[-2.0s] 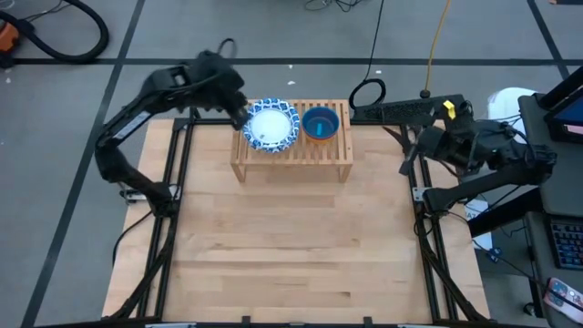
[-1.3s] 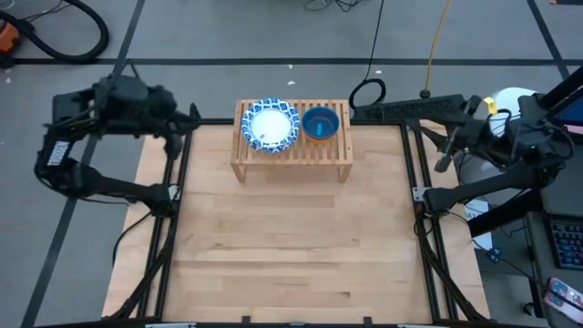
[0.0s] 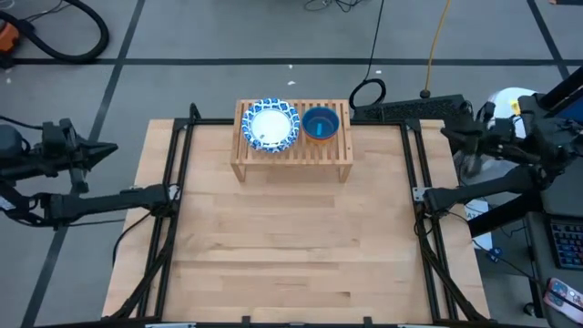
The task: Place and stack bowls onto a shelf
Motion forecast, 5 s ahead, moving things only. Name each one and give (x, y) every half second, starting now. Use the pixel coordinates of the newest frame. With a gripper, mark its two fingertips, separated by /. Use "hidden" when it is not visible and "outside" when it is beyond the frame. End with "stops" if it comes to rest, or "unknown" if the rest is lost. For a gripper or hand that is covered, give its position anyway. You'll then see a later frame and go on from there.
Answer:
robot's left gripper: (121, 145)/(121, 145) (114, 152)/(114, 152) (131, 179)/(131, 180) (144, 204)/(144, 204) (161, 195)/(161, 195) (189, 174)/(189, 175) (199, 166)/(199, 167) (214, 164)/(214, 164) (218, 163)/(218, 163) (215, 152)/(215, 152) (214, 149)/(214, 150)
robot's right gripper: (438, 129)/(438, 129) (456, 172)/(456, 172) (447, 183)/(447, 183) (430, 193)/(430, 193) (418, 198)/(418, 198) (398, 190)/(398, 190) (391, 187)/(391, 187) (383, 186)/(383, 186) (380, 188)/(380, 188) (379, 189)/(379, 189) (369, 193)/(369, 193)

